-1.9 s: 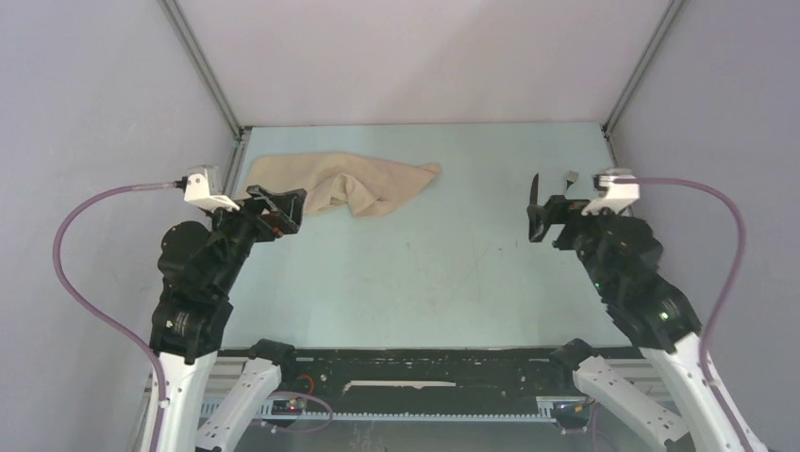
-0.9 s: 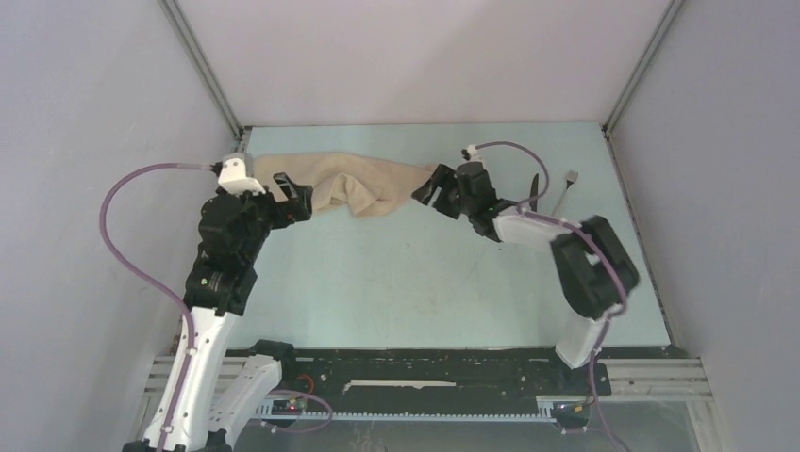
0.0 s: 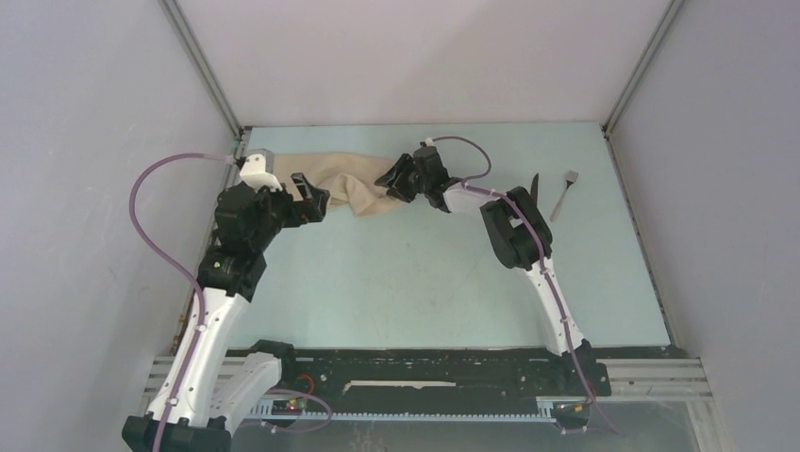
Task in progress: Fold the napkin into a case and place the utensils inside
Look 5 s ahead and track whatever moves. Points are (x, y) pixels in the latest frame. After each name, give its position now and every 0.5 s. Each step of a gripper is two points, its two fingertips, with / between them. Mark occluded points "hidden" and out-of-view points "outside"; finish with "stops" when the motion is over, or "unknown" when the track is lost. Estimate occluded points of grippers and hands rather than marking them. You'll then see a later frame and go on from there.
beige cloth napkin: (338, 181) (335, 180) (368, 212) (396, 243) (399, 253) stops
robot's left gripper: (293, 195)/(327, 191) (294, 195)/(327, 192) (279, 219)/(308, 199) (291, 270)/(310, 244) (310, 261)/(327, 237) (362, 284)/(388, 273) (434, 294)/(463, 292) (427, 305)/(450, 300) (427, 306)/(456, 300) (434, 302)/(450, 298) (429, 299)/(429, 299)
robot's right gripper: (377, 184)/(387, 192) (373, 186)/(373, 186) (396, 200)/(396, 200) (442, 279)/(442, 279) (441, 298)/(446, 296) (466, 283)/(481, 287) (506, 299)/(520, 310) (505, 304)/(519, 315) (497, 309)/(511, 319) stops

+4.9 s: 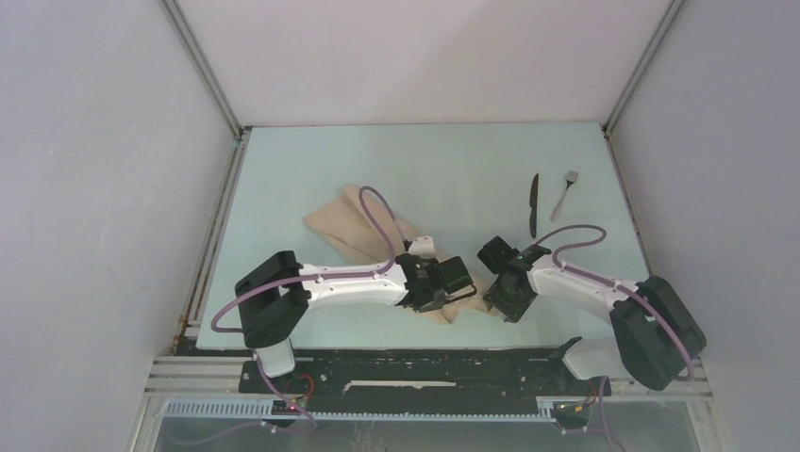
beige cloth napkin: (395, 253) (395, 250) (387, 206) (374, 124) (375, 172) (384, 253) (389, 266) (389, 265) (390, 252) (393, 243) (394, 241)
robot's left gripper: (433, 301)/(433, 301) (414, 284)/(414, 284) (343, 228)/(343, 228) (268, 36)/(268, 36) (251, 154)/(251, 154) (248, 294)/(266, 262) (303, 236)/(326, 212) (336, 209)/(351, 183) (326, 188)/(332, 160) (325, 166)/(331, 139) (291, 172)/(309, 145)
robot's right gripper: (493, 309)/(506, 319) (498, 309)/(498, 309) (497, 245)/(497, 245) (495, 62)/(495, 62) (460, 160)/(460, 160) (472, 294)/(492, 296) (465, 214)/(480, 221) (463, 196)/(478, 206) (453, 165)/(468, 179) (454, 141)/(469, 156) (480, 175)/(509, 189)

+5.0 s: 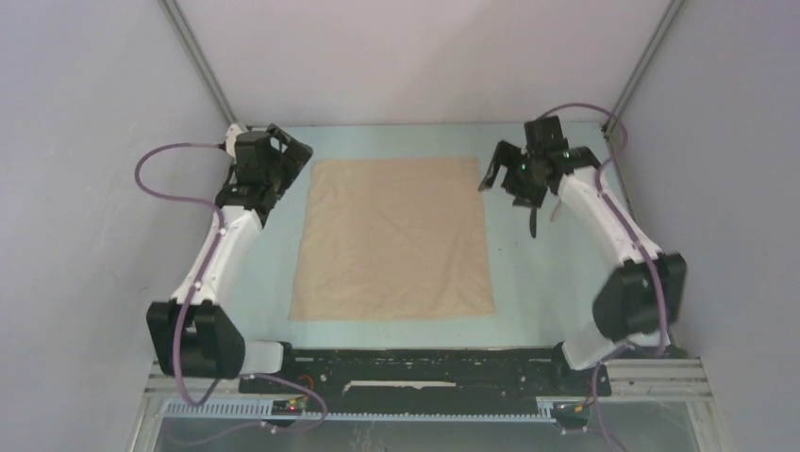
beige cloth napkin: (394, 241) (394, 241) (394, 241) (394, 241) (394, 241) (394, 239) (394, 238) (394, 238) (394, 238) (390, 228) (379, 222)
robot's left gripper: (291, 177)/(310, 150) (302, 255)/(329, 236) (291, 257)/(320, 240) (284, 254)/(315, 238) (278, 259)/(311, 241) (277, 319)/(297, 295) (278, 330)/(290, 311) (285, 323)/(296, 306) (290, 314)/(293, 309) (287, 282)/(287, 282) (189, 204)/(189, 204)
robot's right gripper: (482, 190)/(512, 203) (494, 303)/(518, 316) (484, 306)/(503, 317) (484, 304)/(503, 316) (485, 304)/(492, 310) (485, 299)/(485, 299) (477, 297)/(477, 297) (477, 299)/(477, 299) (480, 299)/(480, 299) (482, 280)/(482, 280) (533, 197)/(533, 197)

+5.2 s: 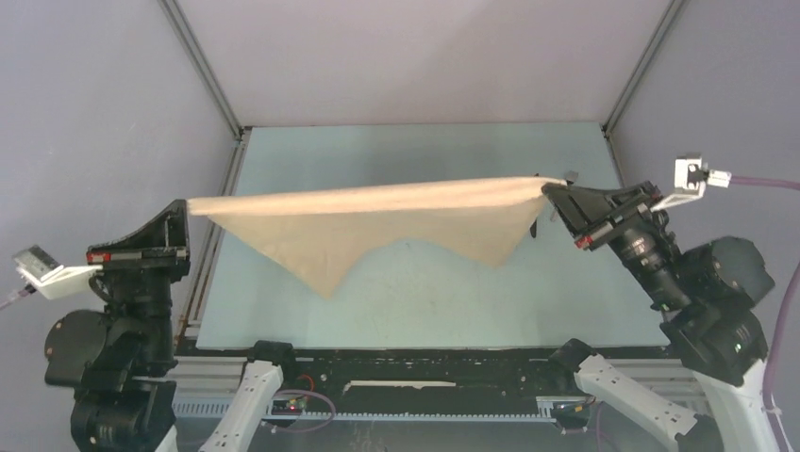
beige cloth napkin: (375, 225) (374, 238) (380, 220) (385, 227) (386, 237) stops
robot's left gripper: (180, 194)/(180, 194) (260, 132)/(260, 132) (285, 149)/(285, 149) (287, 226)/(287, 226) (291, 280)/(291, 280) (287, 281)/(287, 281) (288, 283)/(288, 283) stops
robot's right gripper: (544, 180)/(544, 180) (471, 137)/(471, 137) (452, 133)/(452, 133) (468, 208)/(468, 208) (476, 246)/(476, 246) (477, 251)/(477, 251) (477, 254)/(477, 254) (478, 254)/(478, 254) (479, 256)/(479, 256) stops

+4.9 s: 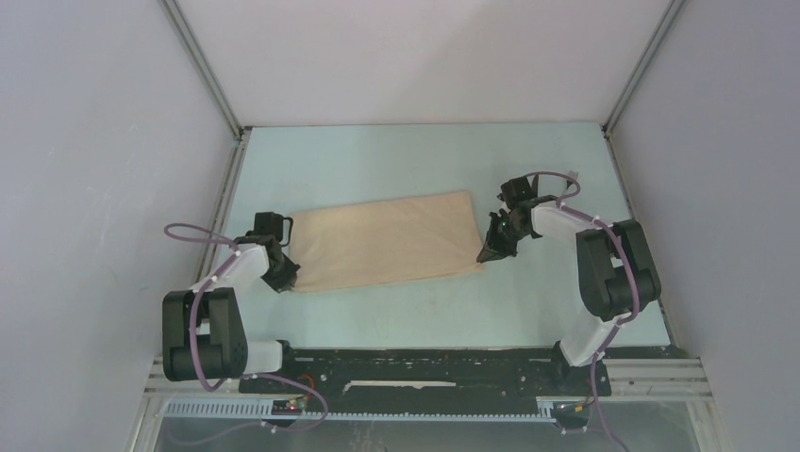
robot's left gripper: (290, 286)/(290, 286) (290, 291)/(290, 291) (271, 303)/(288, 284) (295, 285)/(314, 267) (299, 253)/(320, 230) (305, 224)/(317, 199) (291, 225)/(300, 198) (319, 193)/(331, 170) (362, 203)/(368, 182) (331, 201)/(333, 179) (318, 169)/(334, 147)
robot's right gripper: (481, 259)/(481, 259) (481, 260)/(481, 260) (478, 262)/(488, 265) (454, 248)/(480, 252) (443, 224)/(467, 232) (431, 182)/(442, 198) (452, 167)/(462, 186) (434, 165)/(448, 180) (386, 189)/(397, 206) (415, 175)/(424, 193) (470, 199)/(499, 203)

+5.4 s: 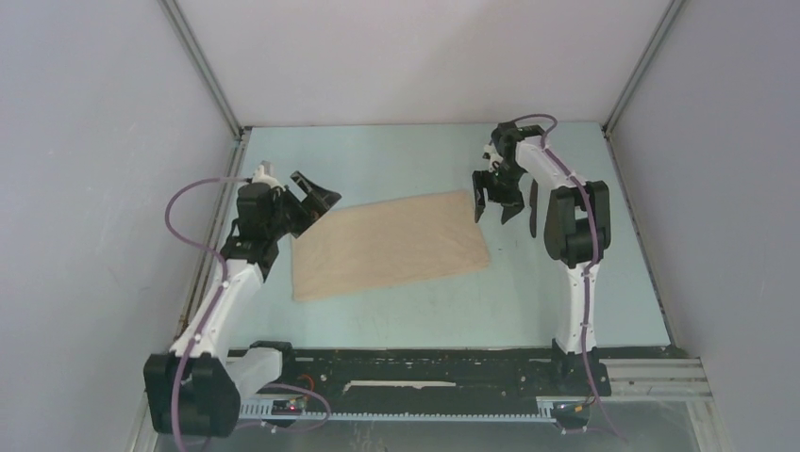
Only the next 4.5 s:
beige cloth napkin: (389, 245) (388, 245) (386, 246) (385, 246) (409, 243) (421, 241) (407, 245) (394, 250) stops
robot's left gripper: (318, 214)/(338, 195) (316, 234)/(339, 218) (316, 237)/(340, 222) (313, 237)/(337, 222) (315, 238)/(338, 223) (314, 239)/(338, 225) (306, 228)/(332, 216) (305, 234)/(331, 222) stops
robot's right gripper: (477, 221)/(501, 223) (466, 236)/(488, 235) (468, 238)/(480, 237) (471, 237)/(471, 237) (498, 233)/(498, 233) (486, 229)/(486, 229) (391, 248)/(391, 248) (368, 253)/(368, 253) (362, 256)/(362, 256) (350, 257)/(361, 255)

